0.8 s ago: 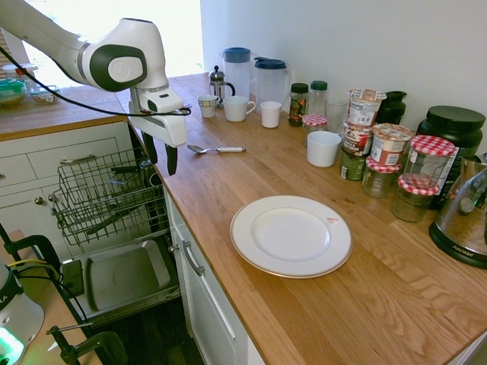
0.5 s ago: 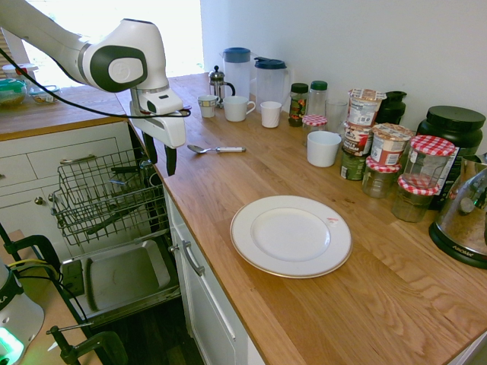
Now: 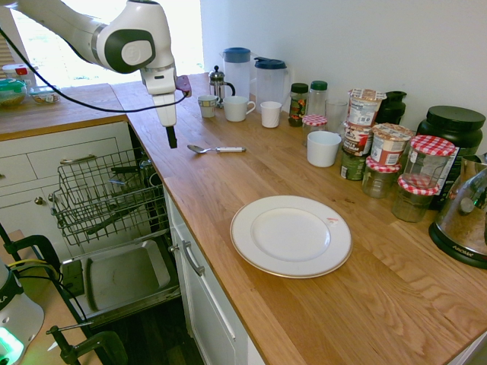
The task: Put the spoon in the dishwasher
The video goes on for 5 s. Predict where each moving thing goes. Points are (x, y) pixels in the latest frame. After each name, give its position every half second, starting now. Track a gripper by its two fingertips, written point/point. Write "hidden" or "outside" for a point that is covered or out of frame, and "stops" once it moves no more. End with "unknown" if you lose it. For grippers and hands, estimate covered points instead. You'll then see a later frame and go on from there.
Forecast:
metal spoon with white handle: (216, 150) (216, 150) (216, 150) (216, 150) (216, 150) (217, 149) (206, 143) (171, 130) (121, 136) (101, 166) (107, 186)
gripper: (179, 145)/(178, 131) (198, 144)/(205, 132) (208, 148)/(215, 138) (210, 154)/(217, 145) (210, 154)/(216, 145) (214, 153)/(218, 147) (212, 150)/(213, 149) (172, 128)/(172, 128) (116, 137)/(116, 136) (100, 168)/(100, 168) (113, 190)/(113, 189)

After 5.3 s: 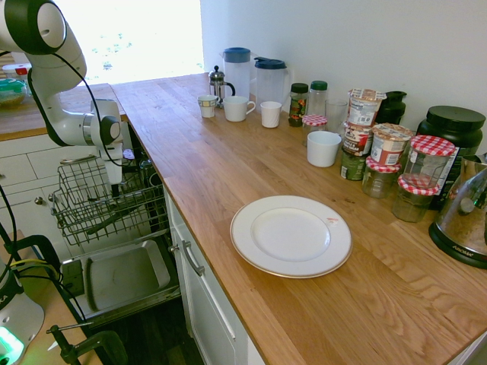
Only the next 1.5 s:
metal spoon with white handle: (115, 197) (114, 198) (115, 205) (116, 215)
gripper: (116, 197)/(116, 197) (114, 200)/(114, 199) (115, 199)/(114, 197) (110, 180)/(109, 176)

